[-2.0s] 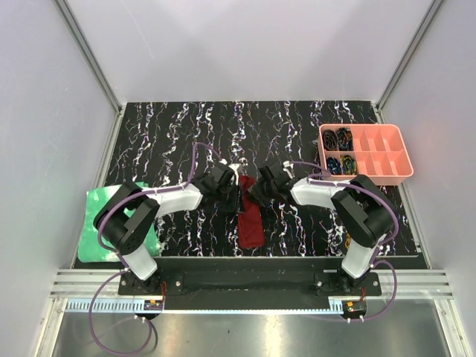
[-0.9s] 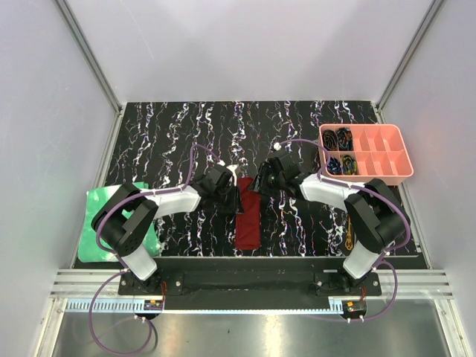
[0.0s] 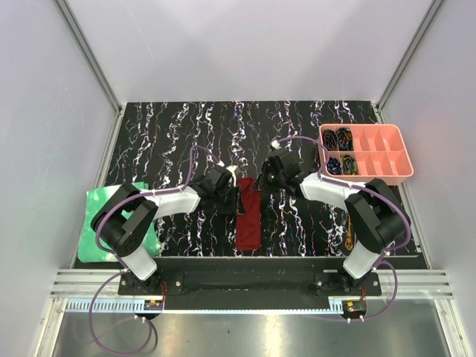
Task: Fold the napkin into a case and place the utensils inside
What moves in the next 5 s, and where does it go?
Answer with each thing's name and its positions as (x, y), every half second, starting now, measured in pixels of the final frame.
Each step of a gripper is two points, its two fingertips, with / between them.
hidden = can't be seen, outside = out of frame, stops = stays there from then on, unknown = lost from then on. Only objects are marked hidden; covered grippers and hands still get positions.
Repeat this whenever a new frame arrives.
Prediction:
left gripper: (245, 213)/(241, 213) (245, 184)/(240, 186) (244, 192)/(240, 192) (246, 192)/(242, 193) (243, 191)/(239, 192) (239, 191)/(235, 191) (237, 189)/(233, 189) (238, 189)/(233, 189) (236, 189)/(232, 189) (233, 190)/(229, 190) (228, 193)/(224, 193)
right gripper: (252, 187)/(257, 190) (250, 187)/(255, 190) (248, 186)/(253, 189) (248, 188)/(252, 191) (245, 188)/(249, 192) (241, 189)/(246, 192) (240, 188)/(245, 191) (240, 188)/(245, 191) (239, 184)/(243, 187) (235, 182)/(240, 186) (231, 188)/(236, 190)

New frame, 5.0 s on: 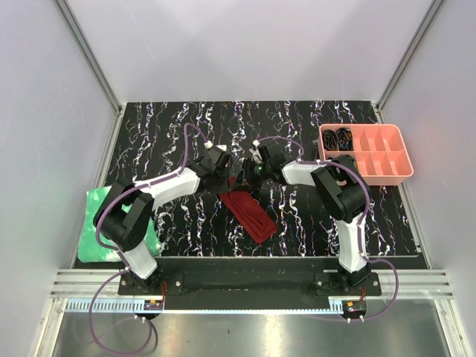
dark red napkin: (248, 212) (248, 212) (244, 211) (244, 210) (245, 210) (245, 210) (244, 210) (244, 209) (243, 208) (242, 206) (241, 204)
left gripper: (228, 193)/(224, 193) (228, 193)/(224, 193) (225, 191)/(220, 192) (224, 192)/(219, 193) (223, 193)/(219, 193) (223, 193)/(219, 193) (222, 192)/(218, 192) (220, 192)/(216, 193) (218, 193)/(213, 194) (215, 195)/(210, 197) (211, 197)/(206, 199)
right gripper: (231, 188)/(236, 190) (231, 188)/(236, 190) (225, 190)/(231, 191) (226, 188)/(231, 190) (226, 188)/(231, 189) (224, 189)/(229, 190) (222, 190)/(228, 192) (224, 189)/(229, 190) (231, 188)/(236, 190) (242, 191)/(248, 193) (253, 193)/(259, 197)

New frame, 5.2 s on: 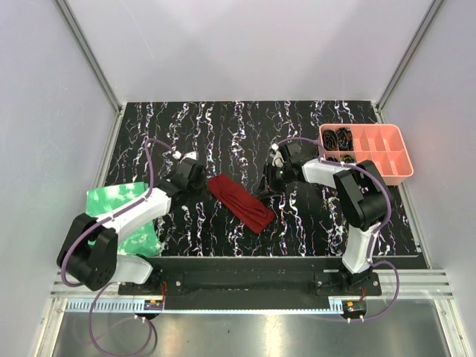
dark red napkin: (241, 203) (240, 207) (235, 209) (235, 209) (235, 209) (237, 211) stops
left gripper: (210, 197)/(205, 199) (217, 198)/(212, 200) (216, 205)/(211, 207) (221, 226)/(216, 228) (224, 228)/(220, 230) (226, 230)/(221, 232) (226, 232)/(222, 233) (226, 228)/(221, 230) (227, 210)/(222, 212) (238, 205)/(233, 207) (236, 219)/(232, 221)
right gripper: (256, 194)/(263, 198) (256, 205)/(263, 209) (253, 211)/(258, 213) (232, 220)/(238, 218) (233, 222)/(239, 221) (235, 222)/(241, 222) (232, 223)/(237, 223) (231, 227)/(237, 226) (233, 228)/(239, 227) (235, 219)/(241, 219) (236, 201)/(241, 203)

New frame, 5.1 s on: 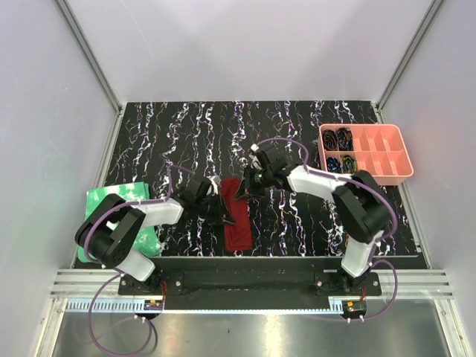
left gripper: (235, 222)/(231, 224) (236, 223)/(232, 225) (236, 222)/(232, 224) (230, 209)/(225, 211) (221, 188)/(216, 190) (226, 186)/(222, 187) (228, 186)/(223, 187) (229, 187)/(225, 188) (230, 188)/(226, 189) (226, 186)/(222, 188) (219, 181)/(214, 185)
right gripper: (236, 197)/(241, 199) (232, 203)/(237, 203) (228, 199)/(233, 200) (226, 192)/(231, 194) (227, 187)/(231, 189) (228, 186)/(233, 187) (229, 186)/(233, 187) (229, 186)/(234, 187) (229, 186)/(234, 187) (227, 185)/(232, 187) (224, 189)/(231, 190)

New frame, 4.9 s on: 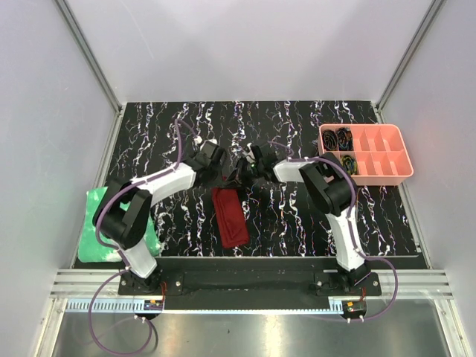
dark red napkin: (230, 213) (230, 213) (229, 213) (227, 215) (222, 219) (218, 223) (226, 220) (233, 216) (232, 214) (238, 205) (248, 195)
left gripper: (224, 185)/(219, 187) (207, 170)/(202, 180) (195, 176)/(188, 190) (192, 182)/(184, 195) (187, 185)/(180, 198) (192, 182)/(185, 194) (203, 184)/(196, 191) (219, 187)/(212, 191) (229, 187)/(222, 191) (244, 181)/(234, 187) (261, 181)/(250, 189)
right gripper: (225, 184)/(230, 187) (224, 198)/(234, 198) (214, 209)/(226, 208) (209, 214)/(220, 212) (210, 216)/(219, 213) (214, 216)/(220, 217) (224, 215)/(230, 217) (235, 218)/(242, 220) (239, 228)/(246, 227) (251, 213)/(257, 213) (277, 186)/(287, 194)

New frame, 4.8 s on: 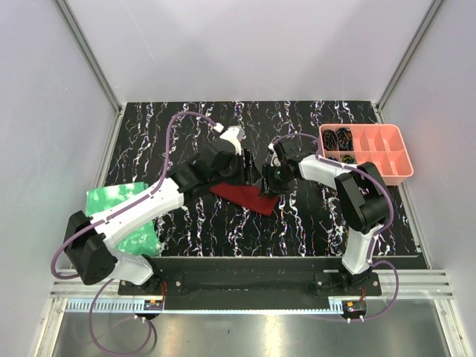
gold spoon: hidden (350, 218) (350, 218) (350, 218) (332, 216) (317, 212) (307, 208) (295, 197) (283, 194) stops
left gripper: (261, 177)/(250, 184) (261, 186)/(249, 195) (260, 197)/(245, 203) (260, 201)/(243, 205) (263, 201)/(245, 204) (275, 212)/(262, 213) (288, 224)/(282, 223) (273, 215)/(269, 216) (259, 210)/(255, 213) (251, 208)/(248, 210) (241, 195)/(236, 197)
right gripper: (260, 195)/(267, 197) (300, 175)/(313, 190) (332, 189)/(343, 202) (343, 202)/(352, 217) (332, 208)/(338, 215) (321, 208)/(326, 212) (313, 207)/(317, 210) (308, 197)/(314, 202) (300, 190)/(309, 196) (299, 192)/(307, 197) (305, 194)/(311, 197)

